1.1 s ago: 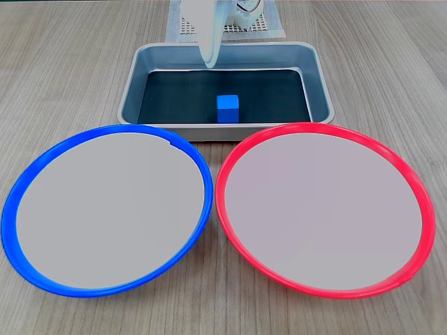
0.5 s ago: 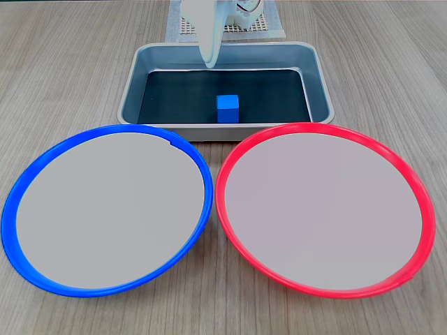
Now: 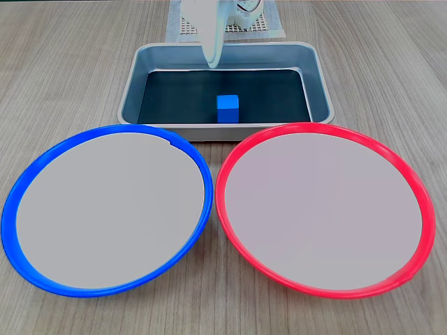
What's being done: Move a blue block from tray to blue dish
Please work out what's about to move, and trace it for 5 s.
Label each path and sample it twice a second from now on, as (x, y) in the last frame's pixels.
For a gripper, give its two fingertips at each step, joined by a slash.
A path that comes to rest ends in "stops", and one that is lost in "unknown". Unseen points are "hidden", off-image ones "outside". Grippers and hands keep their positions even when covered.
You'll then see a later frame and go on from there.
blue block: (228, 109) (228, 109) (228, 109) (228, 109) (219, 87) (171, 41) (118, 86) (143, 213) (134, 224) (126, 232) (126, 232)
white robot gripper: (211, 68)/(214, 68) (164, 27)/(221, 11) (185, 62)/(234, 60) (198, 108)/(243, 107) (202, 94)/(233, 94) (152, 48)/(186, 54) (96, 86)/(132, 98) (127, 200)/(159, 214) outside outside outside

